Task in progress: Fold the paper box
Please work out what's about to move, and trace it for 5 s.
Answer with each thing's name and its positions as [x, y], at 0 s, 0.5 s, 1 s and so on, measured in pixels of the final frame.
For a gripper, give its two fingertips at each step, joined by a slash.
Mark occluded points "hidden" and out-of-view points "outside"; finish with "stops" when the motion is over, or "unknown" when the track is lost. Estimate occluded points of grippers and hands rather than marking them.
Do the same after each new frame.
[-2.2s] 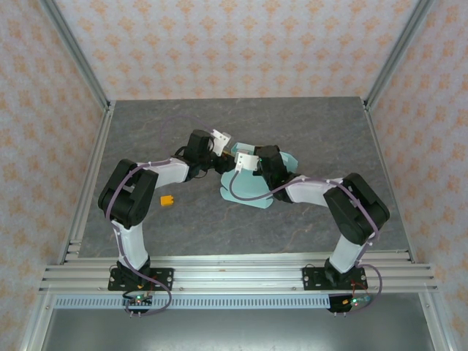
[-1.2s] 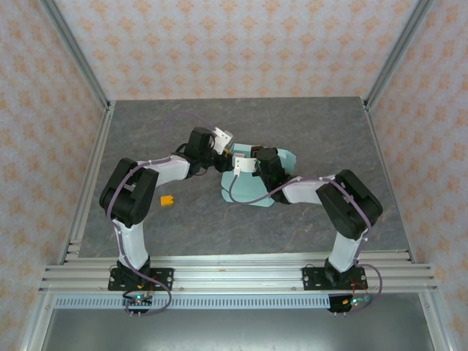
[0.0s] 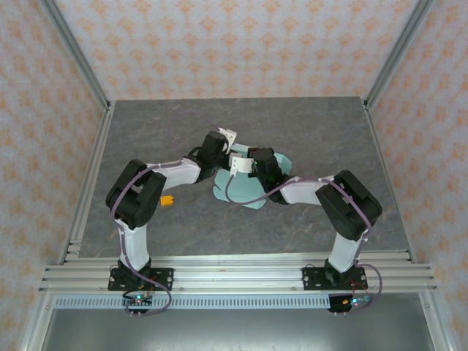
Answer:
mint green paper box: [251, 174] [248, 174] [247, 174] [245, 175] [245, 175] [244, 175] [244, 174] [240, 172] [234, 171] [233, 172] [231, 174]
robot's left gripper: [229, 151]/[232, 152] [227, 152]/[228, 152] [225, 151]/[229, 152] [218, 152]/[228, 154] [222, 153]/[228, 154] [215, 155]/[226, 158] [222, 155]/[225, 156] [220, 153]/[221, 154] [216, 152]/[216, 152] [212, 156]/[213, 156] [210, 158]/[210, 158]
robot's right gripper: [249, 150]/[249, 150] [246, 151]/[246, 151] [246, 151]/[246, 151] [245, 151]/[245, 151] [245, 150]/[245, 150] [244, 151]/[244, 151] [244, 149]/[244, 149] [244, 150]/[245, 146] [246, 147]/[255, 137] [262, 144]/[277, 140] [245, 148]/[258, 148]

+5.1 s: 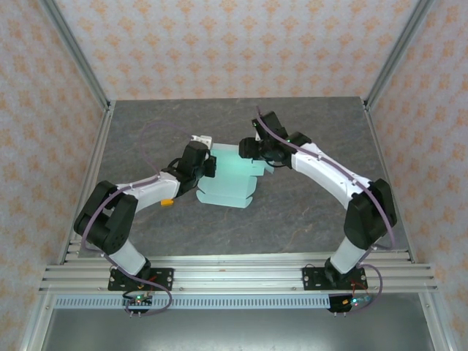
robot's right gripper: [244, 149]/[257, 150] [240, 149]/[250, 153] [242, 146]/[248, 150] [255, 158]/[268, 163] [249, 168]/[266, 173] [246, 163]/[262, 169] [242, 159]/[255, 163] [237, 164]/[246, 167] [240, 163]/[252, 164] [259, 158]/[273, 156] [288, 145]/[302, 147]

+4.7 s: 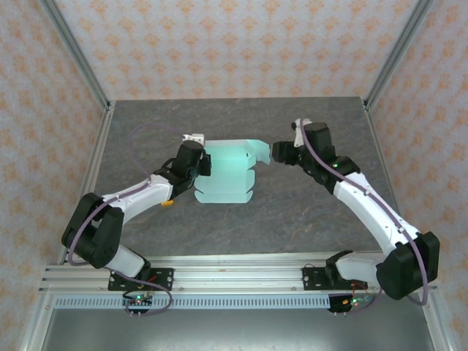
robot's right gripper: [276, 147]/[291, 147] [277, 146]/[289, 147] [259, 156]/[268, 155] [254, 160]/[262, 158] [251, 159]/[260, 157] [248, 160]/[256, 158] [262, 162]/[275, 163] [252, 182]/[262, 188] [249, 179]/[253, 183] [252, 179]/[252, 179] [252, 172]/[252, 172]

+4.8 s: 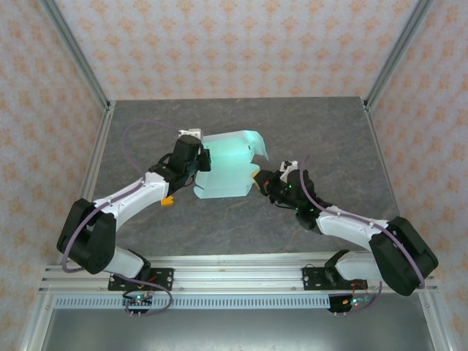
robot's right gripper: [253, 174]/[253, 174] [255, 171]/[257, 175] [285, 144]/[294, 148] [267, 153]/[275, 153] [254, 161]/[261, 160] [248, 161]/[256, 158] [246, 160]/[253, 155] [245, 154]/[252, 151] [243, 154]/[251, 148] [244, 147]/[250, 145] [250, 144]/[254, 143]

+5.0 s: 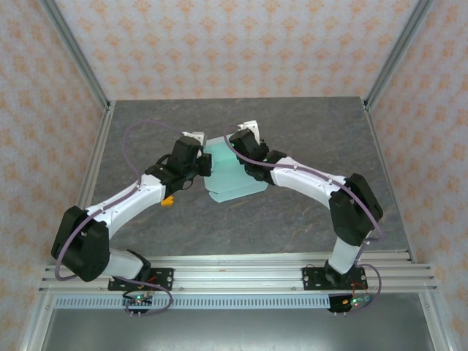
mint green paper box: [233, 167] [234, 165] [231, 168] [227, 170] [226, 171] [222, 174] [219, 178] stops
robot's left gripper: [207, 158]/[207, 158] [209, 157]/[209, 157] [208, 157]/[208, 157] [203, 160]/[204, 160] [203, 159]/[204, 159] [201, 162]/[201, 162] [196, 169]/[197, 169] stops
robot's right gripper: [250, 144]/[254, 143] [254, 141]/[258, 141] [253, 143]/[261, 142] [247, 150]/[259, 148] [237, 155]/[252, 152] [242, 151]/[260, 147] [241, 162]/[257, 158] [238, 173]/[250, 171] [242, 172]/[246, 171] [246, 168]/[249, 168] [238, 168]/[251, 168]

